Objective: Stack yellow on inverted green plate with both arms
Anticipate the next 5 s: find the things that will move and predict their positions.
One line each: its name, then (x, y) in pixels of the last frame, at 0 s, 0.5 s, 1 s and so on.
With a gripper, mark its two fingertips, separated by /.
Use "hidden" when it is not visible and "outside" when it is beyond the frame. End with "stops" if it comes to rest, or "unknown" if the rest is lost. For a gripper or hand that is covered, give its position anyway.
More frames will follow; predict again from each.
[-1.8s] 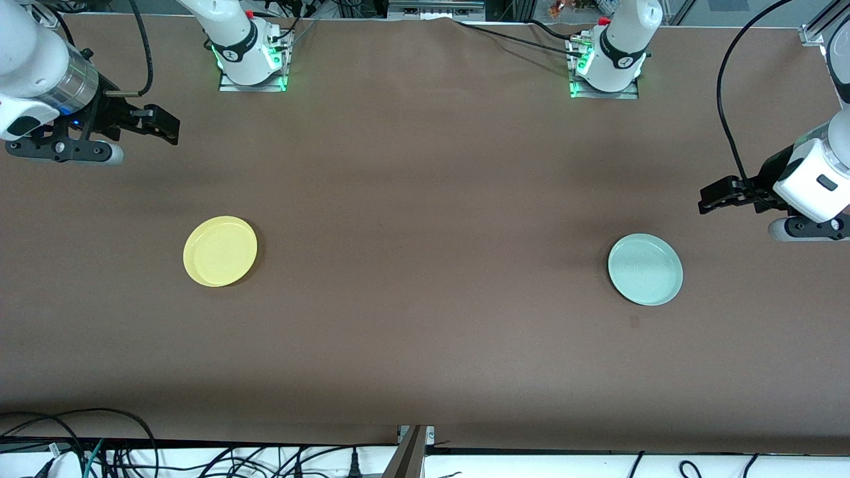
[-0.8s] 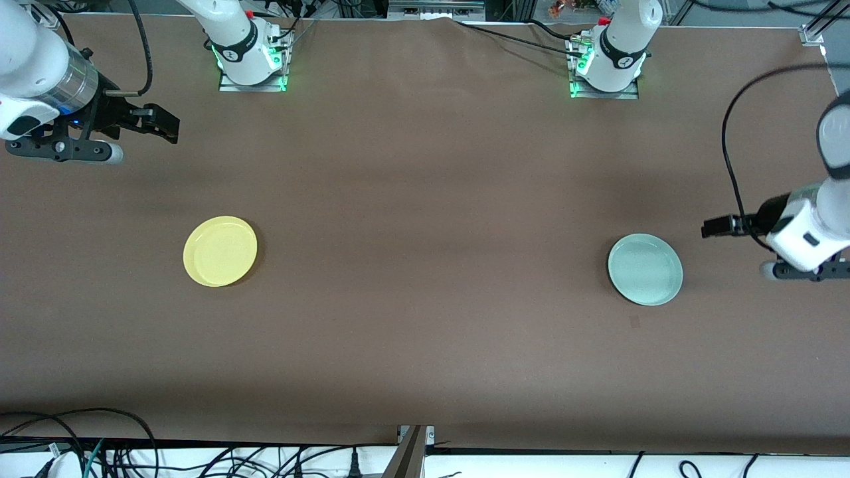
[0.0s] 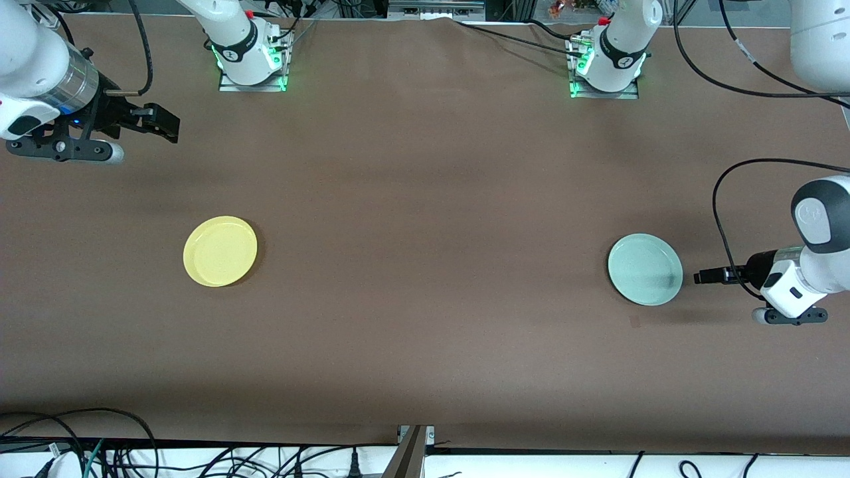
pale green plate: (645, 270) (645, 270) (645, 270) (645, 270) (642, 270) (634, 280) (618, 290) (574, 294) (530, 298) (499, 291) (476, 275)
robot's left gripper: (696, 279)/(731, 278) (685, 285)/(714, 288) (668, 275)/(693, 280) (667, 272)/(690, 278) (673, 275)/(679, 277) (674, 278)/(675, 279) (664, 305)/(664, 305) (609, 318)/(610, 319) (554, 317)/(555, 317) (505, 288)/(505, 289) (479, 269)/(479, 269)

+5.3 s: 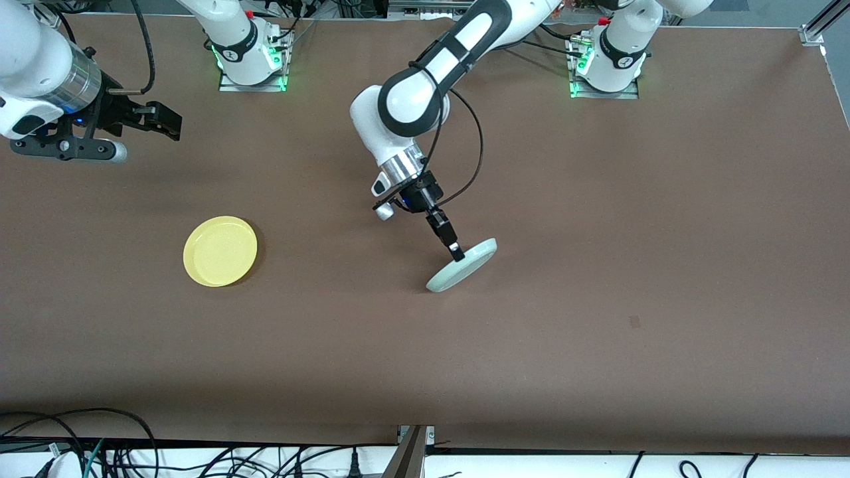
pale green plate: (462, 266) (450, 256) (440, 245) stops
yellow plate: (220, 251) (220, 251) (220, 251) (220, 251) (220, 251) (220, 251) (220, 251) (220, 251) (241, 255) (269, 260) (322, 264)
robot's left gripper: (462, 259)/(462, 259) (448, 247)/(448, 247) (428, 223)/(431, 223) (399, 199)/(421, 201) (407, 214)/(445, 216) (516, 249)/(566, 252) (652, 252)/(701, 254) (705, 223)/(754, 225) (712, 219)/(764, 221) stops
robot's right gripper: (122, 131)/(176, 135) (123, 131)/(176, 135) (129, 131)/(182, 134) (128, 131)/(181, 134) (125, 132)/(178, 136) (125, 168)/(173, 174) (154, 245)/(190, 251) (172, 248)/(199, 250) (189, 250)/(191, 251) (202, 253)/(203, 253) (284, 256)/(285, 256)

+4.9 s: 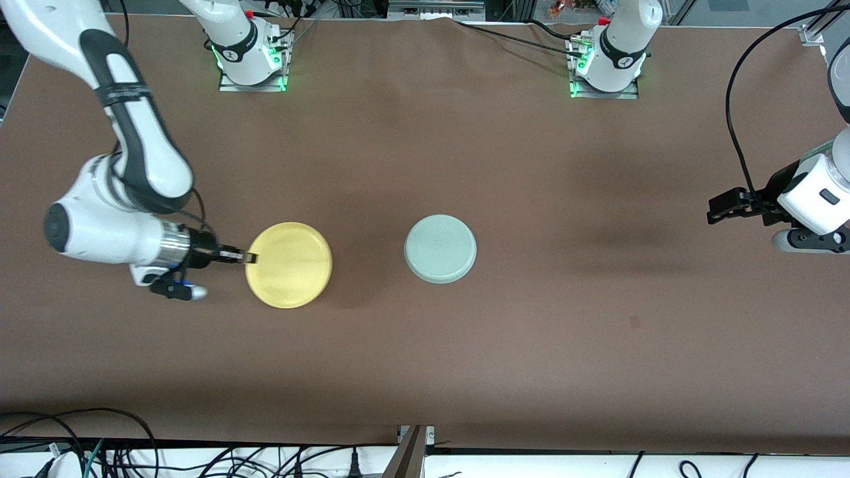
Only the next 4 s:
yellow plate: (288, 264) (404, 263) (440, 252) (445, 241) stops
robot's right gripper: (252, 258)/(253, 258) (374, 252)/(375, 253) (409, 242)/(410, 242) (410, 233)/(411, 233) (393, 238)/(410, 241) (308, 232)/(345, 241) (183, 210)/(231, 215) (108, 193)/(157, 198) (94, 180)/(143, 183)

